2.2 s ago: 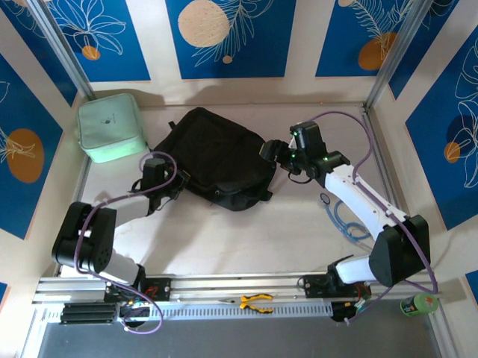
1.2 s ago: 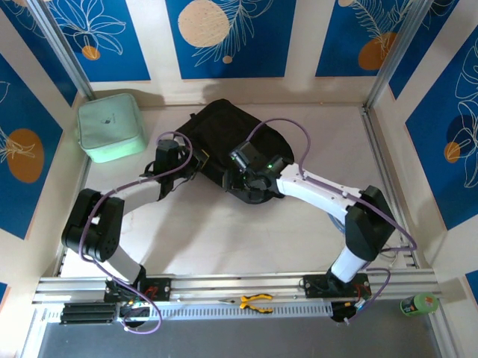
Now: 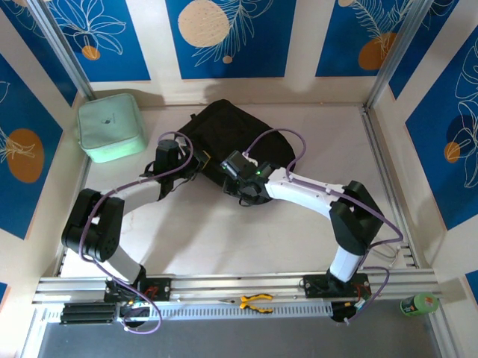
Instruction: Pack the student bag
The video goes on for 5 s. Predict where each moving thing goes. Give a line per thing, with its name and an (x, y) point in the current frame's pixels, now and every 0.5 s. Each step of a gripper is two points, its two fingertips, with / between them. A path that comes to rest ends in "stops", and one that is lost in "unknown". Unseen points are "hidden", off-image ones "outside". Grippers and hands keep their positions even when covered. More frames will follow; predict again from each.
black backpack: (234, 151) (234, 151) (236, 152) (235, 150) (229, 150) (227, 150) (227, 150) (228, 150) (228, 150) (228, 150) (221, 147)
robot's left gripper: (209, 158)/(210, 157) (209, 158)/(210, 158) (208, 161)/(208, 161) (206, 158)/(208, 156) (179, 171)/(190, 162) (199, 176)/(206, 166) (203, 169)/(203, 169) (201, 169)/(202, 169) (202, 170)/(202, 170) (186, 168)/(195, 161) (178, 187)/(186, 177)
robot's right gripper: (231, 188)/(240, 190) (234, 187)/(235, 187) (260, 198)/(261, 198) (254, 199)/(254, 199) (212, 190)/(212, 190) (211, 193)/(212, 193) (219, 197)/(219, 197) (233, 199)/(234, 199) (245, 197)/(245, 197) (229, 193)/(230, 193) (202, 190)/(202, 190)

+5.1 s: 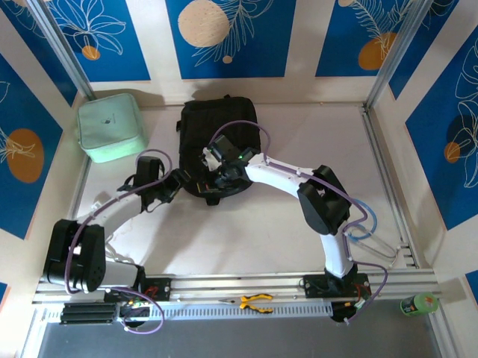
robot's left gripper: (179, 190)/(187, 179) (190, 186)/(195, 179) (193, 184)/(193, 183) (193, 184)/(193, 183) (196, 180)/(196, 180) (198, 176)/(199, 176) (198, 177)/(199, 177) (200, 175)/(200, 175) (187, 166)/(197, 159) (175, 173)/(185, 163) (182, 178)/(187, 169)
robot's right gripper: (202, 190)/(202, 190) (201, 194)/(202, 194) (225, 194)/(225, 194) (251, 192)/(252, 192) (223, 197)/(232, 195) (218, 196)/(227, 194) (233, 192)/(234, 192) (250, 190)/(250, 190) (229, 189)/(230, 189) (204, 189)/(204, 189) (203, 190)/(204, 190)

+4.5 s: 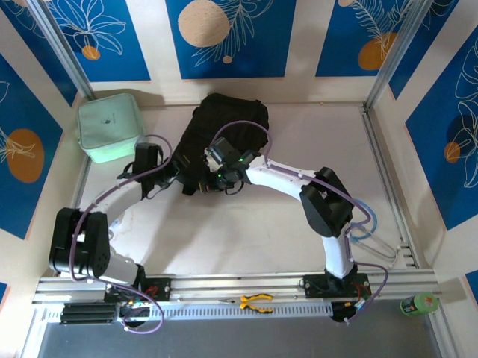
robot's left gripper: (176, 174)/(186, 164) (182, 178)/(187, 169) (180, 180)/(186, 168) (185, 174)/(186, 173) (187, 175)/(188, 175) (183, 176)/(191, 173) (213, 171)/(223, 177) (223, 176)/(228, 182) (226, 179)/(227, 180) (229, 179)/(229, 180) (230, 186)/(230, 187)
robot's right gripper: (204, 189)/(204, 189) (204, 190)/(204, 190) (203, 189)/(204, 189) (216, 192)/(216, 192) (236, 185)/(236, 185) (241, 184)/(241, 184) (240, 183)/(241, 183) (243, 180)/(243, 180) (250, 175)/(250, 175) (256, 166)/(256, 166) (260, 160)/(261, 160)

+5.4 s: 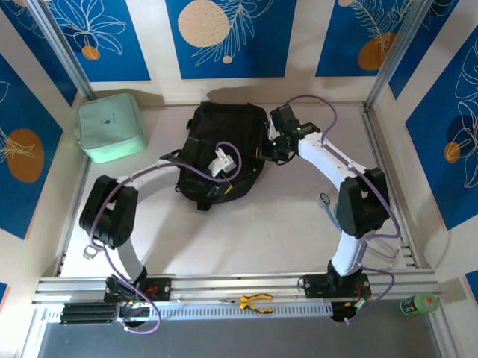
black backpack: (225, 153) (225, 153) (226, 157) (227, 158) (228, 161) (231, 165) (233, 168) (235, 172) stops
robot's left gripper: (231, 188)/(231, 189) (232, 190)/(232, 191) (235, 199)/(236, 200) (236, 201)/(236, 201) (237, 202)/(237, 202) (245, 209)/(246, 209) (244, 195)/(251, 204) (236, 157)/(250, 161) (234, 155)/(243, 155) (241, 157)/(242, 157) (218, 155)/(219, 155)
robot's right gripper: (261, 156)/(262, 156) (260, 153)/(263, 153) (256, 174)/(263, 174) (259, 177)/(264, 177) (264, 174)/(265, 174) (271, 171)/(272, 171) (286, 178)/(287, 178) (279, 162)/(292, 168) (276, 164)/(288, 171) (274, 170)/(286, 175) (278, 171)/(286, 174)

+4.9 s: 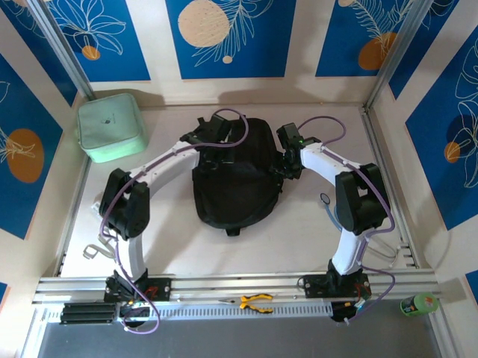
small white and blue packet: (105, 214) hidden (105, 214) (105, 214) (105, 214) (109, 212) (121, 205) (144, 191) (167, 177) (187, 169) (202, 169)
robot's left gripper: (226, 154)/(227, 154) (195, 158)/(202, 157) (146, 172)/(168, 164) (102, 212)/(122, 193) (100, 221)/(115, 205) (103, 215)/(115, 204) (104, 212)/(111, 205) (142, 189)/(149, 183) (181, 168)/(186, 161) (187, 167)/(191, 159) (188, 168)/(192, 159)
robot's right gripper: (278, 171)/(285, 174) (280, 169)/(288, 172) (273, 151)/(296, 160) (262, 151)/(284, 159) (259, 149)/(280, 157) (258, 150)/(279, 158) (259, 150)/(279, 158) (244, 154)/(263, 162) (201, 175)/(219, 177) (193, 177)/(205, 177) (194, 172)/(197, 172)

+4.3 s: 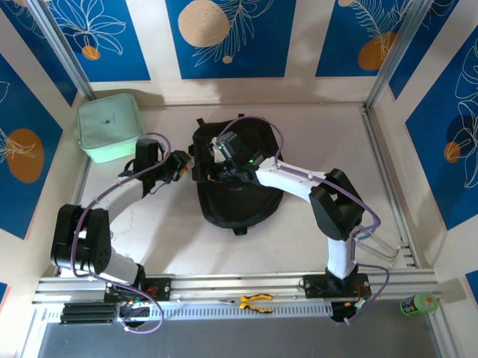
small white and blue packet: (181, 169) (196, 169) (211, 169) (230, 170) (253, 171) (255, 165) (245, 167) (247, 177) stops
robot's left gripper: (186, 167)/(190, 160) (188, 167)/(192, 159) (184, 168)/(192, 155) (186, 161)/(195, 154) (197, 162)/(200, 160) (198, 183)/(198, 182) (192, 157)/(202, 154) (223, 155)/(235, 155) (222, 158)/(235, 160) (221, 160)/(236, 166) (220, 161)/(233, 172)
robot's right gripper: (194, 176)/(209, 177) (192, 173)/(199, 172) (199, 176)/(203, 176) (235, 174)/(239, 174) (258, 179)/(262, 180) (258, 169)/(262, 170) (247, 169)/(250, 171) (251, 182)/(255, 184) stops

